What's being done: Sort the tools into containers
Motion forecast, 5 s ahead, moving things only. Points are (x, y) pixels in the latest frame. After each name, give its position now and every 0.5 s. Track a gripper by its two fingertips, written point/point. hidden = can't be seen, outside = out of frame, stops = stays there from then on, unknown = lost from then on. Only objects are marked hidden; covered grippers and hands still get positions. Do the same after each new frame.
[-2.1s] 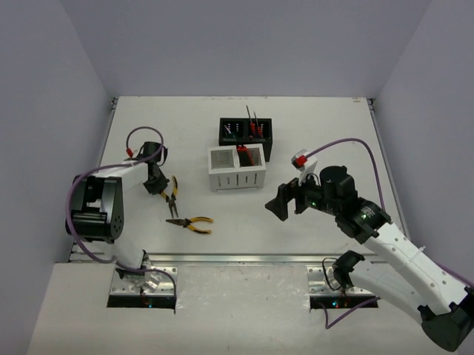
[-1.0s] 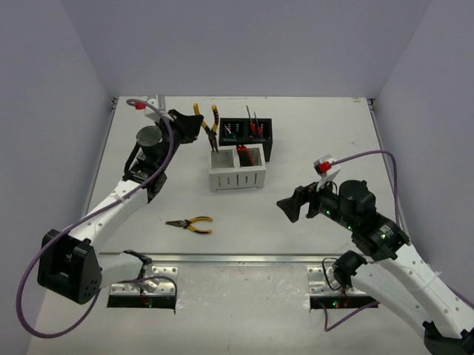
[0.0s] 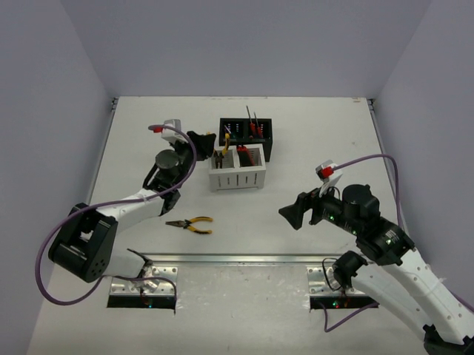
robot's left gripper: (206, 134)/(213, 134) (186, 128)/(207, 122) (185, 201)/(210, 198) (186, 217)/(211, 214) (201, 195)/(222, 210) (196, 206)/(212, 221) (199, 207)/(212, 219) (193, 189)/(214, 202) (202, 225)/(227, 231) (180, 244)/(199, 225) (181, 245)/(194, 228)

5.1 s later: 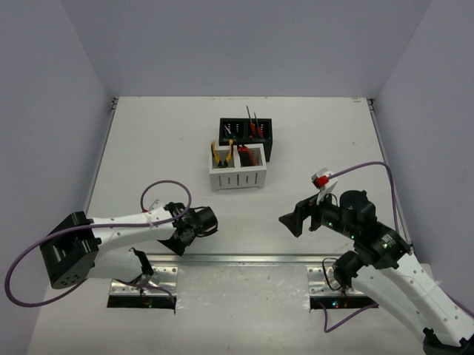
yellow-handled pliers: hidden (192, 225) (192, 221) (199, 197) (220, 160) (228, 164) (232, 170) (236, 171) (238, 171) (236, 171) (235, 160)
robot's left gripper: (182, 244)/(194, 228) (194, 237)/(198, 231) (196, 233)/(196, 233) (205, 196)/(206, 195) (225, 157)/(225, 157) (235, 167)/(235, 166) (240, 182)/(240, 181) (243, 181)/(244, 180) (241, 181)/(242, 178) (233, 187)/(244, 165) (198, 175)/(216, 160)
robot's right gripper: (280, 218)/(298, 204) (280, 218)/(299, 204) (281, 218)/(299, 203) (282, 216)/(301, 202) (286, 208)/(308, 198) (275, 198)/(290, 190) (244, 170)/(256, 168) (243, 171)/(249, 170) (245, 168)/(246, 167) (244, 167)/(246, 166) (239, 149)/(241, 148)

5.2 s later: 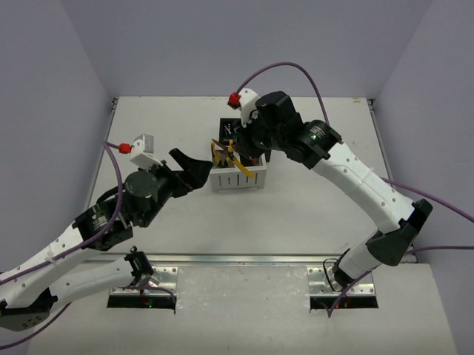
yellow-handled pliers: (235, 156) (258, 202) (257, 224) (253, 229) (250, 224) (250, 215) (244, 198) (236, 179) (230, 163) (235, 153) (230, 144)
robot's left gripper: (188, 171)/(212, 164) (221, 180)/(238, 201) (252, 211)/(254, 224) (255, 213)/(255, 222) (254, 217)/(254, 219) (249, 206)/(249, 208) (247, 192)/(248, 194) (229, 159)/(231, 160) (223, 155)/(224, 155) (231, 145)/(233, 146) (231, 133)/(233, 134)
robot's right gripper: (236, 148)/(238, 146) (265, 201)/(266, 198) (256, 213)/(256, 211) (254, 216)/(254, 214) (251, 215)/(250, 213) (245, 215)/(243, 198) (251, 187)/(267, 164) (299, 163)/(300, 163) (260, 171)/(260, 171) (237, 148)/(237, 148) (225, 155)/(225, 155)

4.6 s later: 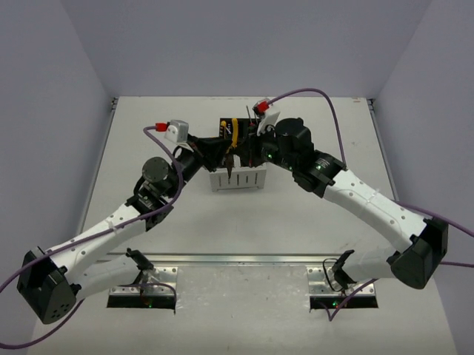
yellow-handled pliers: (230, 144) (230, 144) (232, 149) (236, 153) (233, 152) (233, 163) (232, 168) (231, 171) (225, 156) (221, 148) (221, 152)
robot's left gripper: (229, 139)/(230, 140) (230, 134)/(231, 135) (233, 140)/(234, 142) (233, 148)/(234, 149) (225, 138)/(226, 139) (224, 153)/(225, 154) (224, 157)/(225, 158) (224, 164)/(225, 166) (192, 131)/(213, 140) (151, 175)/(171, 180) (141, 188)/(161, 200)
robot's right gripper: (233, 151)/(233, 151) (225, 155)/(225, 155) (248, 136)/(248, 136) (258, 140)/(258, 140) (258, 167)/(264, 166) (250, 166)/(260, 166) (239, 164)/(242, 164) (235, 161)/(236, 161) (233, 147)/(235, 147) (236, 127)/(237, 127) (229, 139)/(230, 138)

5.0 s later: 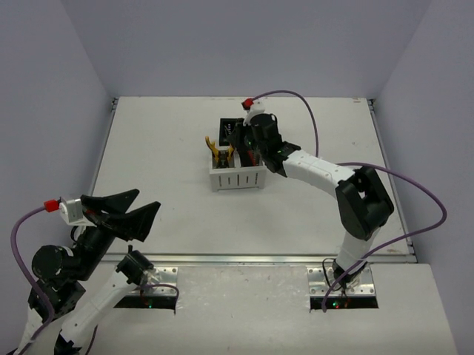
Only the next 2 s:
robot's left gripper: (141, 189)/(161, 200) (143, 188)/(164, 197) (136, 186)/(158, 189) (125, 178)/(152, 167) (128, 182)/(156, 175)
robot's right gripper: (228, 137)/(230, 137) (219, 143)/(237, 139) (223, 138)/(246, 131) (309, 184)/(338, 180) (314, 202)/(343, 198)

